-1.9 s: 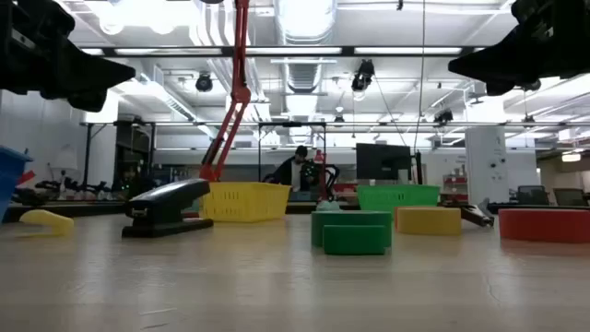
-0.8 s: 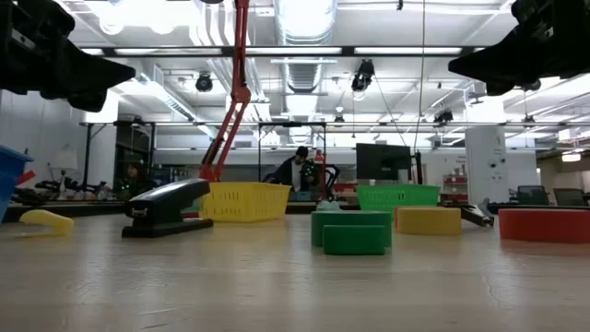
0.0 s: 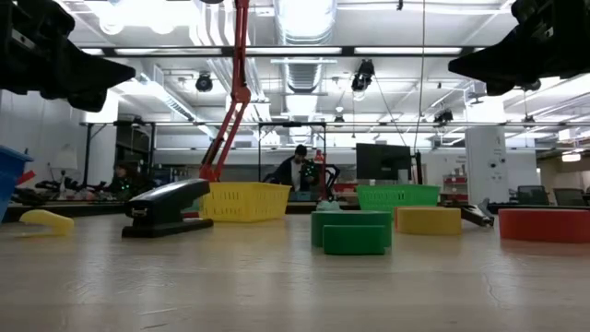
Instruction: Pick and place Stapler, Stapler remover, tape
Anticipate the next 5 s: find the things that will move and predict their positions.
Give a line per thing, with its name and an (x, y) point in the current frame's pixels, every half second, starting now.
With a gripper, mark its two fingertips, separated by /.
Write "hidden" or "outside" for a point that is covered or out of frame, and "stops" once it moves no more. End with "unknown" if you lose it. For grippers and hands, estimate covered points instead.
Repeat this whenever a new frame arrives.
robot's left gripper: (130, 83)/(130, 82) (137, 77)/(137, 76) (136, 27)/(135, 25) (160, 86)/(163, 54) (168, 122)/(184, 99) (178, 153)/(199, 143) (172, 175)/(195, 173) (171, 196)/(192, 199) (176, 197)/(188, 198) (180, 194)/(190, 196) (184, 190)/(194, 192)

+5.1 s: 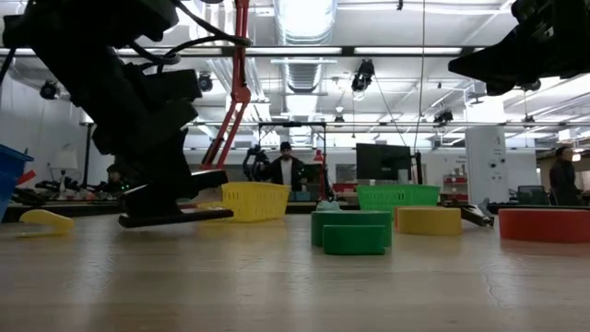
black stapler: (174, 199) (189, 156) (204, 114) (218, 128) (232, 156) (240, 181) (240, 201) (241, 206) stops
robot's left gripper: (188, 186)/(197, 188) (207, 160)/(216, 161) (210, 104)/(219, 101) (219, 117)/(230, 115) (237, 155)/(249, 153) (248, 174)/(260, 171) (249, 183)/(263, 181) (248, 162)/(265, 156) (166, 128)/(174, 117) (97, 169)/(94, 163) (76, 197)/(70, 193)

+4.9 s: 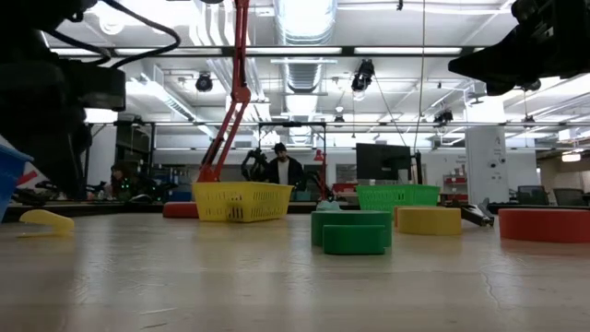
small yellow stapler: (46, 223) (46, 223) (46, 223) (45, 223) (50, 220) (43, 225) (41, 226) (41, 226) (49, 225) (99, 197) (174, 154)
robot's left gripper: (83, 193)/(77, 188) (64, 216)/(55, 213) (65, 225)/(55, 228) (82, 218)/(78, 219) (81, 218)/(77, 219) (126, 182)/(125, 183) (74, 197)/(70, 198) (45, 207)/(34, 213) (49, 220)/(45, 222) (94, 197)/(94, 197) (177, 136)/(178, 137)

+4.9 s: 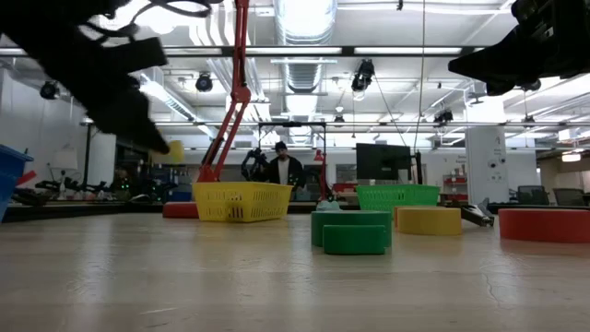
small yellow stapler: (167, 153) (202, 159) (221, 161) hidden hidden hidden hidden hidden hidden hidden hidden
robot's left gripper: (168, 143)/(168, 143) (210, 153)/(211, 153) (216, 155)/(217, 154) (218, 154)/(221, 153) (241, 140)/(250, 131) (256, 98)/(257, 78) (307, 130)/(311, 113) (325, 180)/(341, 174) (325, 205)/(342, 202) (332, 183)/(345, 179) (325, 211)/(331, 214)

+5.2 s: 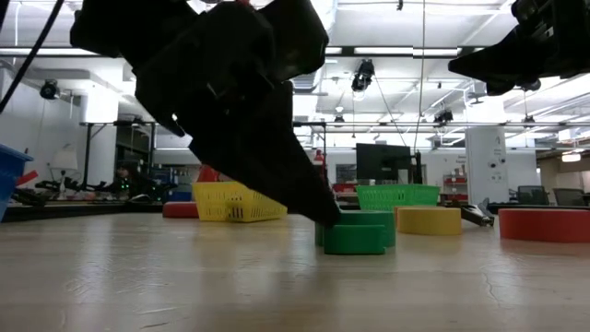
small green staple remover: (354, 240) (354, 240) (366, 241) (367, 241) (341, 215) (300, 174) hidden hidden hidden hidden hidden
robot's left gripper: (331, 211)/(340, 215) (335, 219)/(342, 223) (352, 240)/(362, 249) (361, 238)/(366, 242) (357, 242)/(360, 244) (231, 116)/(220, 103) outside outside outside outside (33, 120)/outside

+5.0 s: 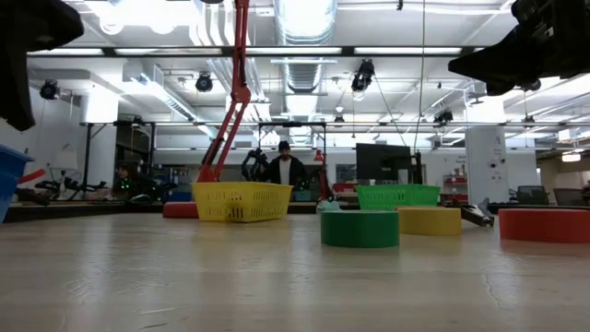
robot's left gripper: (33, 120)/outside (176, 108)/(176, 108) (149, 60)/(148, 59) (118, 60)/(118, 59) (98, 70)/(97, 70) (102, 72)/(97, 70) stops
robot's right gripper: (448, 69)/(448, 69) (448, 69)/(447, 69) (448, 69)/(447, 69) (448, 69)/(448, 69) (448, 68)/(448, 69) (448, 68)/(448, 68) (453, 4)/(453, 4) (459, 86)/(459, 87) (531, 128)/(527, 137) (560, 200)/(548, 198) (556, 220)/(548, 219)

